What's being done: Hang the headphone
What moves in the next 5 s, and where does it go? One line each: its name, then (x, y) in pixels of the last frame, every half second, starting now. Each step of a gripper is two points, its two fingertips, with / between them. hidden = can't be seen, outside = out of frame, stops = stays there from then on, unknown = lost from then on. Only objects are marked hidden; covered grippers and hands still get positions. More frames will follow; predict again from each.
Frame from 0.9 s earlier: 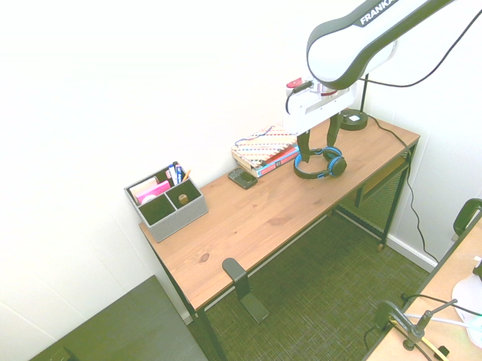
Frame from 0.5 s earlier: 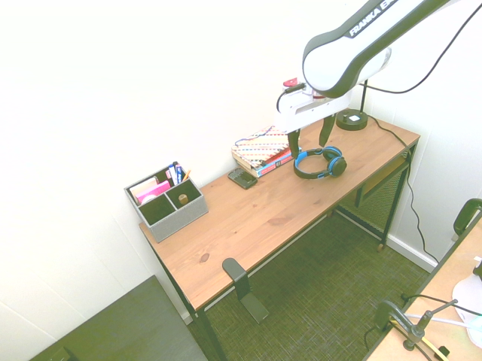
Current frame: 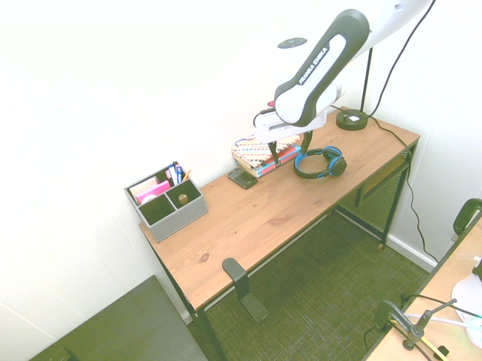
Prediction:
black and blue headphones: (321, 163) (321, 163) (321, 163) (321, 163) (321, 162) (323, 155) (317, 162) (315, 201) (306, 267) (295, 303) hidden
robot gripper: (278, 166)/(303, 155) (284, 163)/(308, 157) (284, 168)/(306, 164) (287, 171)/(302, 168) (292, 169)/(300, 167) (297, 163)/(302, 161) (288, 174)/(294, 172) (279, 223)/(285, 220) (270, 288)/(277, 284) (262, 312)/(268, 308) (255, 312)/(261, 309)

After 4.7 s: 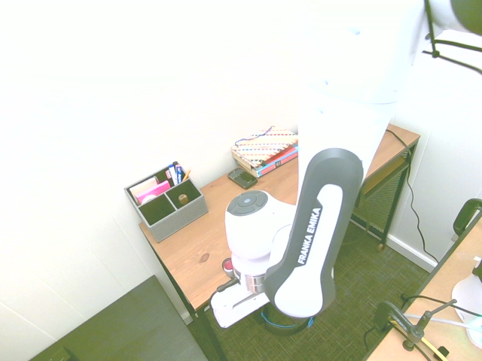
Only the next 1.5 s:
black and blue headphones: (291, 311) hidden hidden (262, 323)
robot gripper: (259, 313)/(265, 310) (251, 311)/(257, 308) (244, 312)/(260, 303) (238, 313)/(267, 296)

